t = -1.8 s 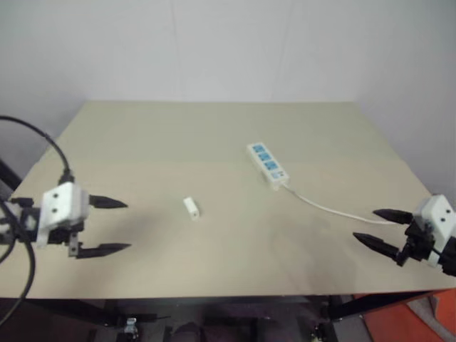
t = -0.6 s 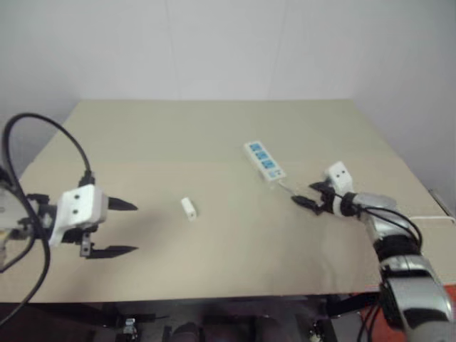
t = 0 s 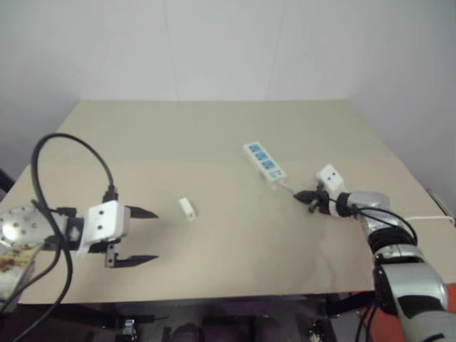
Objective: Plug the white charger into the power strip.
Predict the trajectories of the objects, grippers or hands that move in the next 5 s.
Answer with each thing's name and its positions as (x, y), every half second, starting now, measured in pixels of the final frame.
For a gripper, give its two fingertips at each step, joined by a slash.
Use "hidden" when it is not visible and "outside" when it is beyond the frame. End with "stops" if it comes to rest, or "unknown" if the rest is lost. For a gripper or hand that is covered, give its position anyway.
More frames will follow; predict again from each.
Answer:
white power strip with blue sockets: (264, 164) (270, 194) (270, 192) (269, 191) (269, 192) (266, 190) (256, 208) (247, 226) (239, 241) (237, 239) (235, 237)
left gripper: (159, 217)/(160, 256) (165, 211)/(164, 248) (166, 210)/(163, 246) (168, 209)/(164, 245) (170, 208)/(167, 244) (172, 207)/(168, 243) (170, 199)/(166, 235) (168, 191)/(164, 227) (173, 178)/(167, 215) (185, 189)/(166, 215) (197, 201)/(166, 214)
right gripper: (296, 193)/(293, 196) (311, 228)/(303, 241) (302, 214)/(287, 226) (293, 202)/(273, 213) (290, 200)/(266, 208) (288, 199)/(266, 206) (281, 210)/(266, 224) (274, 220)/(266, 243) (266, 228)/(265, 256) (265, 226)/(263, 254) (263, 224)/(261, 252)

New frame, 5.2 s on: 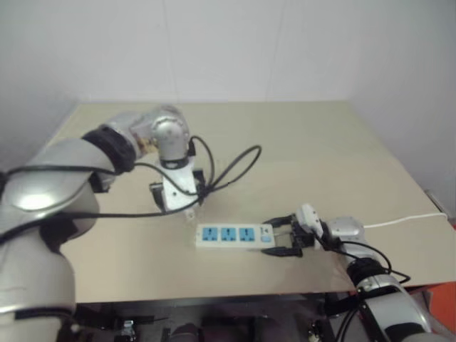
white charger: (187, 209) hidden hidden hidden hidden (223, 192) (242, 204) (243, 223) (244, 225) (244, 230) (244, 231)
left gripper: (202, 205)/(165, 214) (205, 209)/(166, 218) (206, 210)/(170, 220) (204, 210)/(173, 222) (196, 214)/(185, 219) (231, 190)/(223, 197) (252, 193)/(253, 203) (252, 214)/(253, 224) (253, 216)/(254, 226) (254, 222)/(254, 232) (254, 222)/(254, 232)

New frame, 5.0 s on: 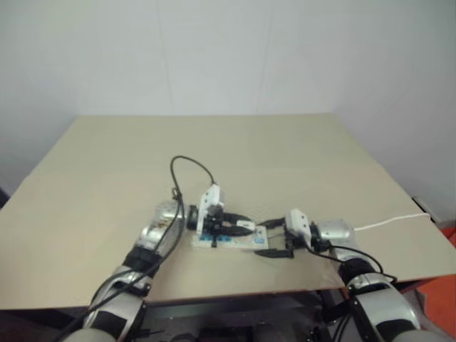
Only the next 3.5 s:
left gripper: (254, 222)/(254, 232) (253, 223)/(253, 233) (252, 225)/(253, 235) (252, 226)/(253, 236) (250, 226)/(252, 237) (242, 221)/(245, 249) (202, 201)/(206, 228) (171, 191)/(179, 218)
right gripper: (256, 224)/(254, 252) (256, 224)/(253, 252) (256, 226)/(253, 253) (256, 227)/(253, 254) (256, 227)/(252, 254) (254, 227)/(251, 254) (253, 225)/(251, 253) (266, 224)/(264, 256)

